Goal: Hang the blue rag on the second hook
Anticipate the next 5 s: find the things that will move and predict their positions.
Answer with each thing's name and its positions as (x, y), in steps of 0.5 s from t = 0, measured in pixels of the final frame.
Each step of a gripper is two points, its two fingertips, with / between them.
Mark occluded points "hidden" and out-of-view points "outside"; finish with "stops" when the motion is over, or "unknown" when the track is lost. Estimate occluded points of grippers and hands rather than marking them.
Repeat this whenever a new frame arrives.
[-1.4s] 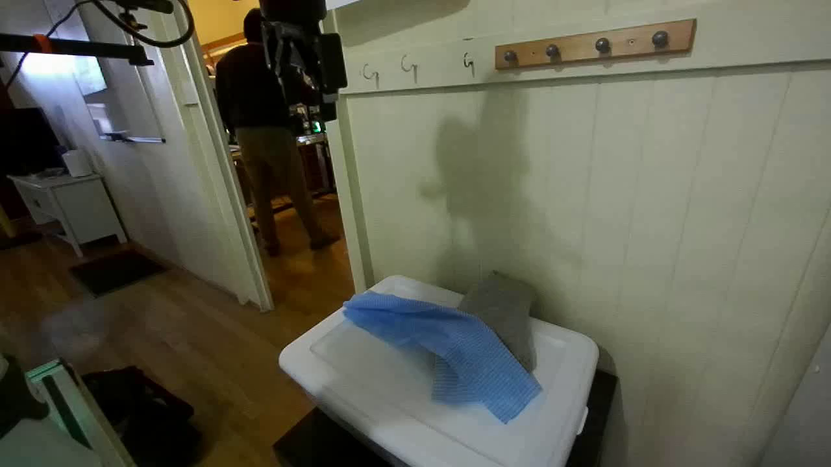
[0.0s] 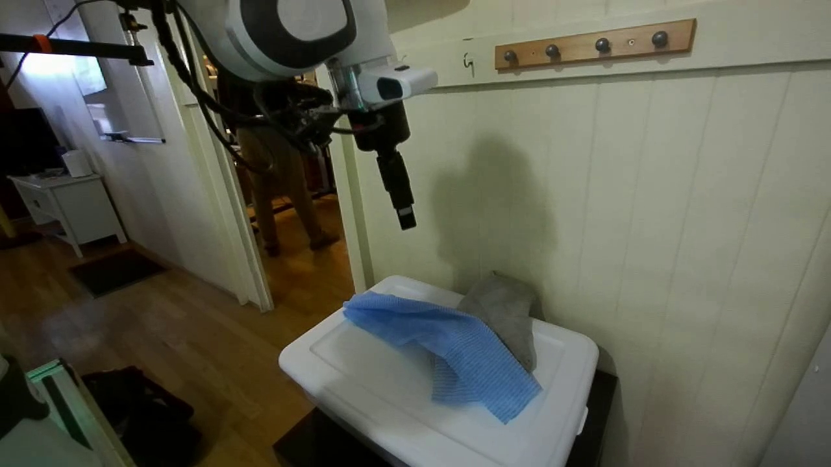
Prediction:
gripper: (410, 224)/(401, 203) (395, 276)/(398, 252) (392, 289)/(397, 265) (386, 318)/(391, 294) (397, 335)/(399, 307) (407, 335)/(406, 304) (414, 335)/(412, 304) (415, 339)/(412, 311) (419, 337)/(418, 327) (414, 335)/(414, 334) (414, 305)/(414, 305)

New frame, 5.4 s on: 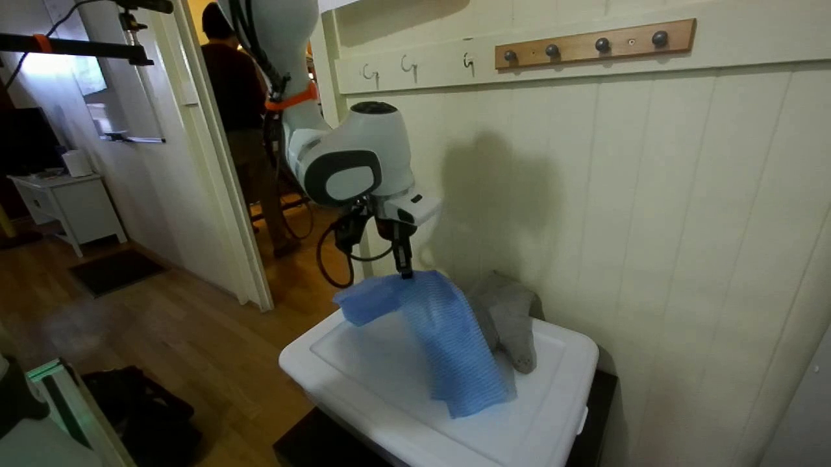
blue rag: (435, 331) (404, 289) (410, 233) (410, 181) (408, 133) (403, 116) (397, 99) (393, 87) (393, 85) (398, 85) (401, 94)
gripper: (408, 277)/(408, 277) (403, 230)/(403, 230) (401, 177)/(400, 176) (396, 115)/(396, 115) (396, 70)/(395, 70) (382, 32)/(381, 31) (381, 25)/(381, 25) (376, 12)/(376, 12) (384, 23)/(384, 23) (391, 26)/(390, 26) (400, 41)/(399, 41)

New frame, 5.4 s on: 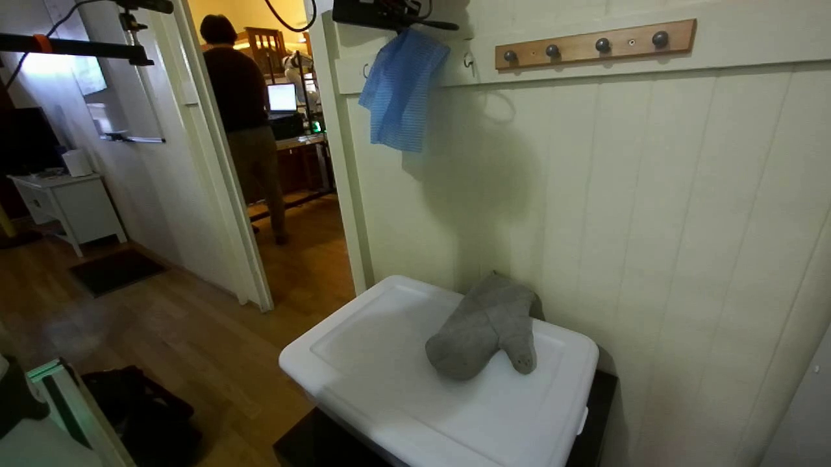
gripper: (404, 34)/(403, 34) (412, 50)/(412, 50) (414, 50)/(412, 50) (421, 48)/(398, 45) (423, 43)/(390, 37) (418, 32)/(384, 25) (418, 31)/(385, 23) (416, 41)/(384, 29) (409, 39)/(379, 21) (407, 47)/(379, 26) (403, 40)/(377, 17)

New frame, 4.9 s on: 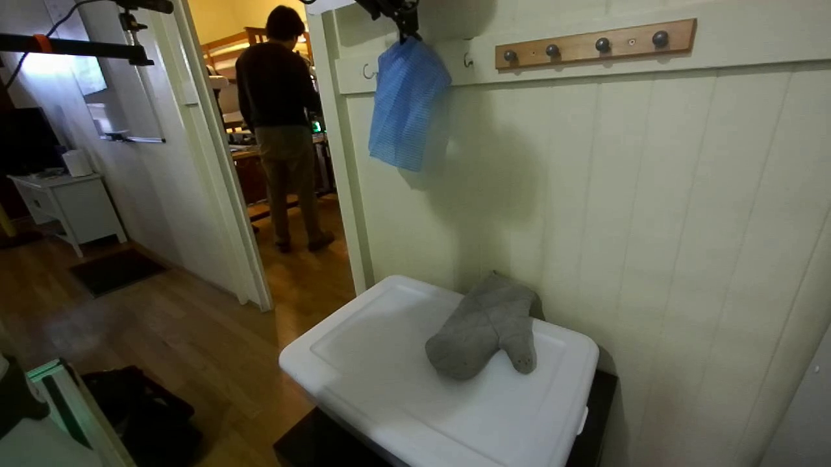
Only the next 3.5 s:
gripper: (405, 43)/(379, 21) (404, 36)/(379, 14) (397, 39)/(373, 18) (390, 40)/(365, 20) (394, 44)/(365, 31) (388, 49)/(354, 41) (386, 38)/(347, 33) (392, 31)/(352, 28)

